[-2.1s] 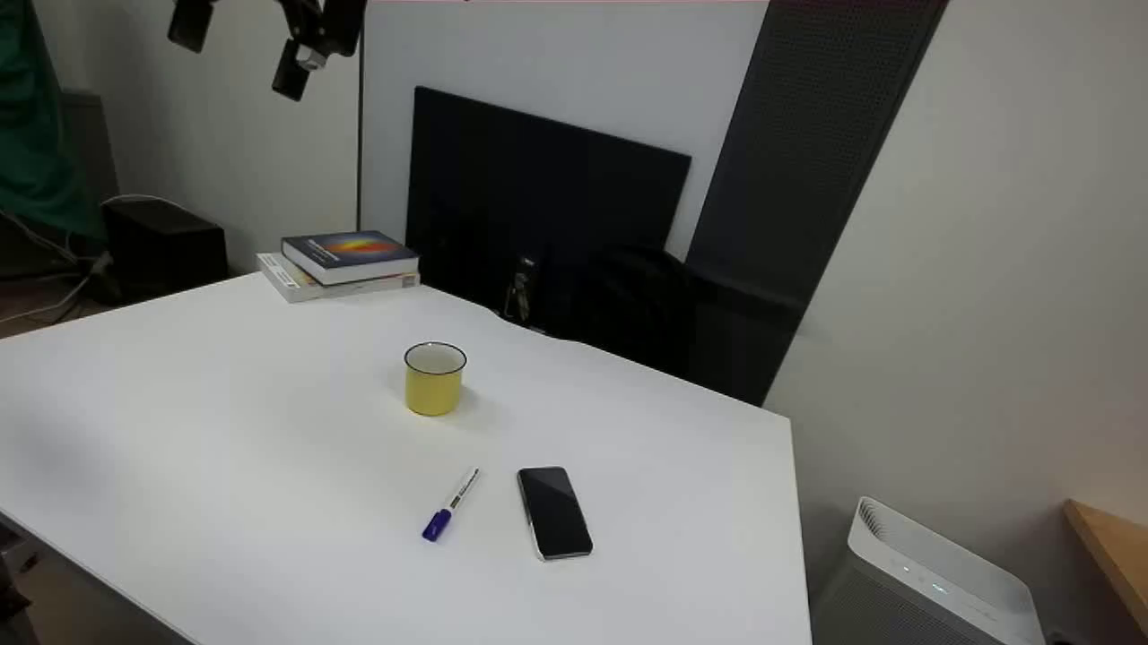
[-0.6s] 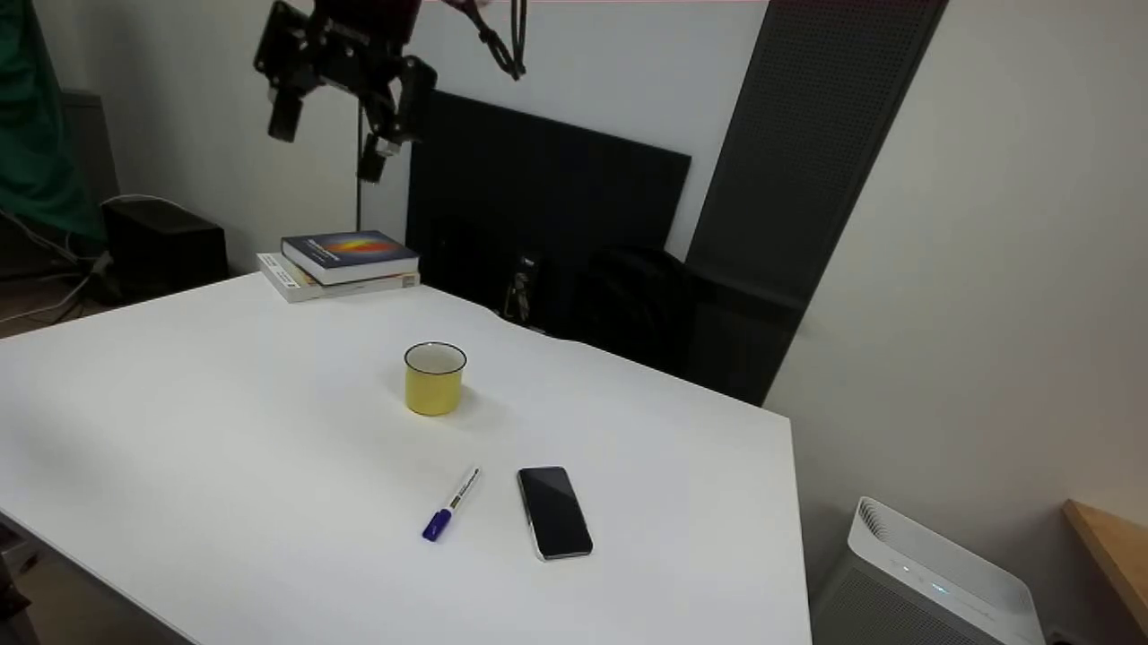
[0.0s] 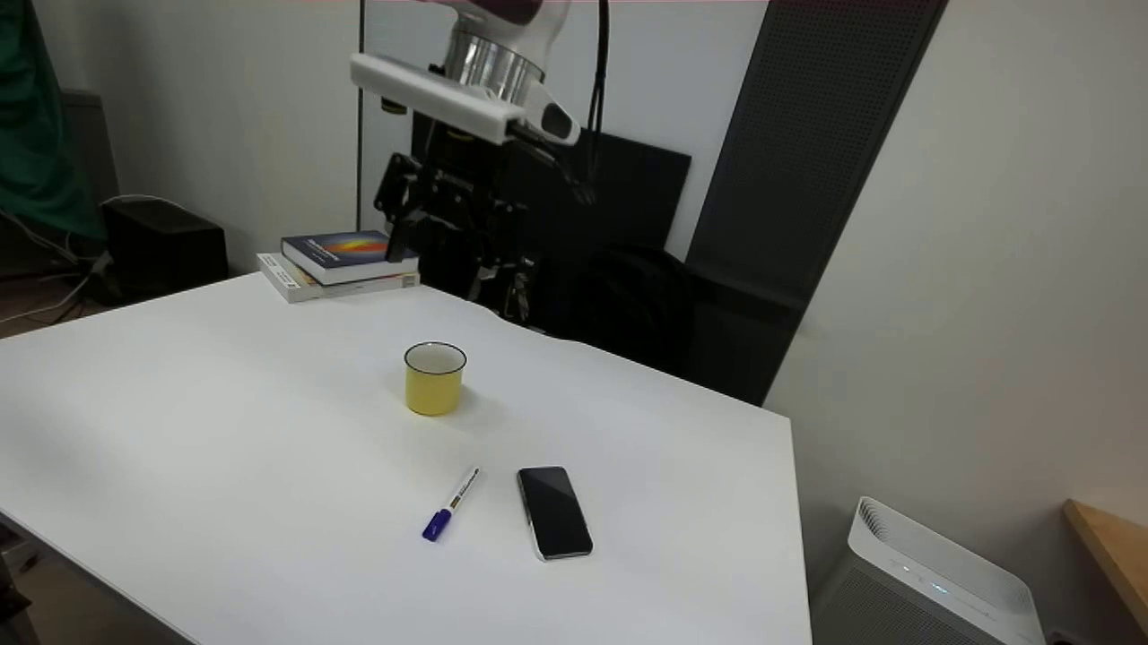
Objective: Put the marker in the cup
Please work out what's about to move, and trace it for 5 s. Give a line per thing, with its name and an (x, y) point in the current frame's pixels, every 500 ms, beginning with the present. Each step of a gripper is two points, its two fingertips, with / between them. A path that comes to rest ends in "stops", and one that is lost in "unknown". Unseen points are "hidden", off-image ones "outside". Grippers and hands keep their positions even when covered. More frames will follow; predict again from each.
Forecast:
gripper: (468, 296)/(399, 263) (490, 348)/(429, 315) (489, 352)/(427, 318) (488, 368)/(427, 336) (495, 420)/(436, 389) (490, 467)/(429, 439) (499, 499)/(436, 475) (498, 508)/(436, 484) (498, 508)/(436, 483) (504, 503)/(443, 480) (506, 500)/(448, 478)

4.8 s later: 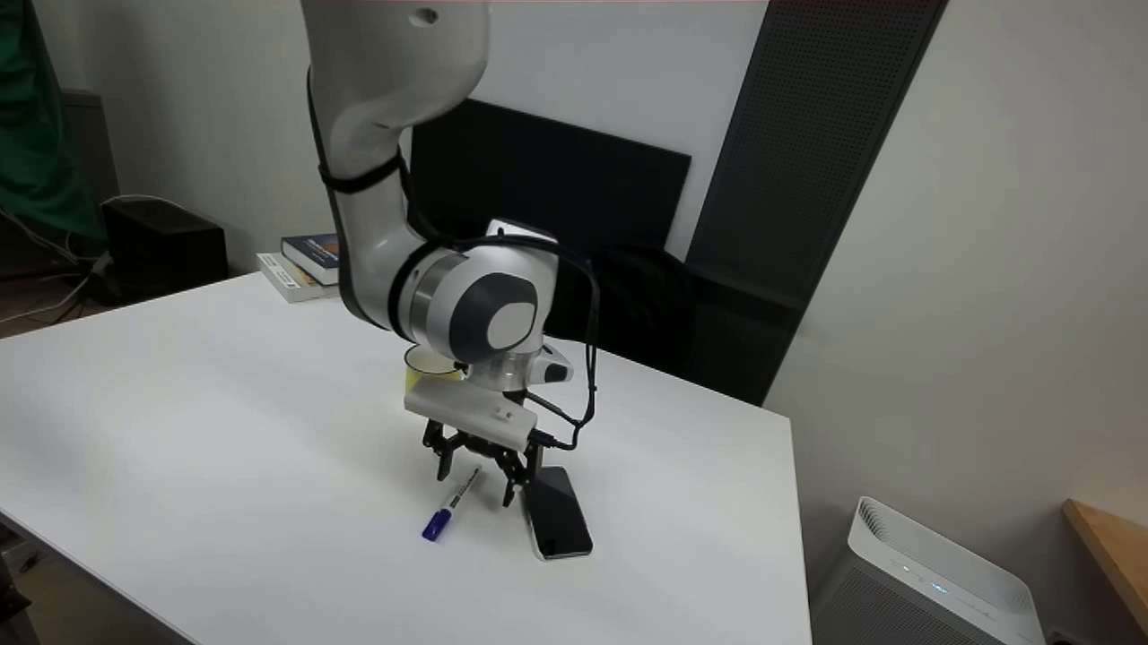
white marker with blue cap: (452, 503) (452, 503) (452, 503) (456, 505) (463, 507) (457, 508) (454, 509) (467, 514) (468, 513) (481, 472) (483, 413)
gripper: (505, 500)/(446, 477) (508, 496)/(452, 475) (510, 486)/(456, 466) (502, 481)/(468, 467) (503, 484)/(489, 478) (514, 499)/(474, 480) (507, 501)/(466, 481) (501, 502)/(487, 494) (501, 501)/(488, 494) (511, 462)/(499, 457) (510, 401)/(498, 396)

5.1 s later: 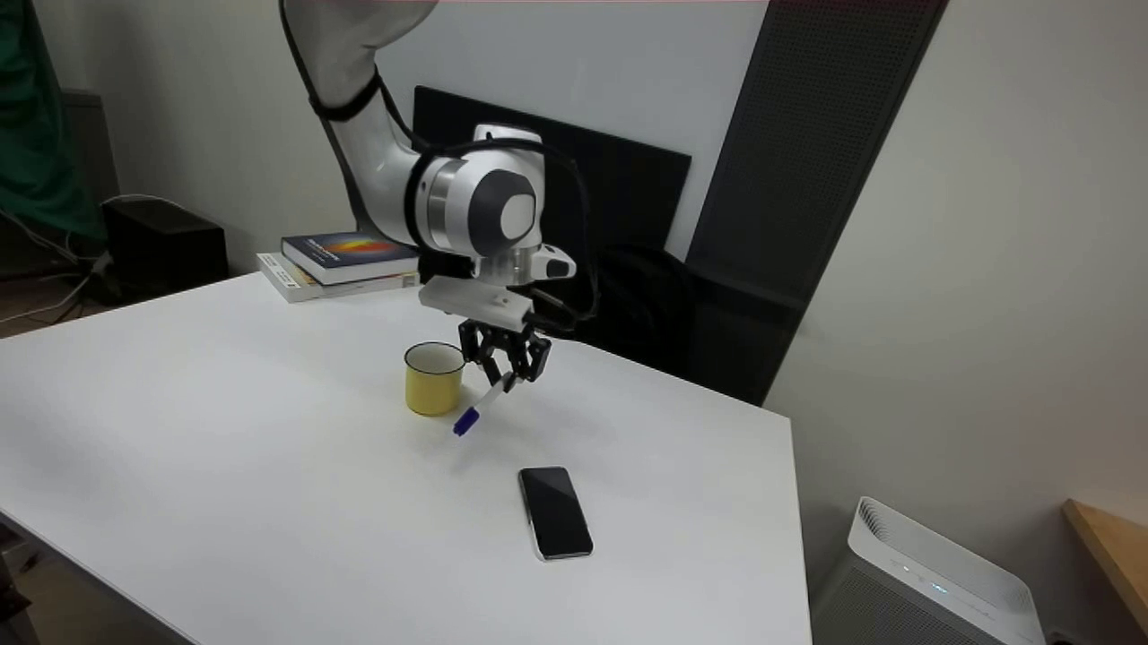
white marker with blue cap: (483, 405) (477, 363) (463, 340) (448, 319) (445, 309) (443, 330) (442, 365) (439, 368) stops
gripper: (510, 393)/(497, 389) (502, 347)/(490, 344) (494, 304)/(482, 302) (470, 288)/(458, 285) (468, 279)/(456, 276) (465, 303)/(454, 300) (472, 345)/(452, 339) (488, 354)/(447, 342) (491, 359)/(448, 345) (497, 356)/(453, 341) (481, 350)/(435, 333)

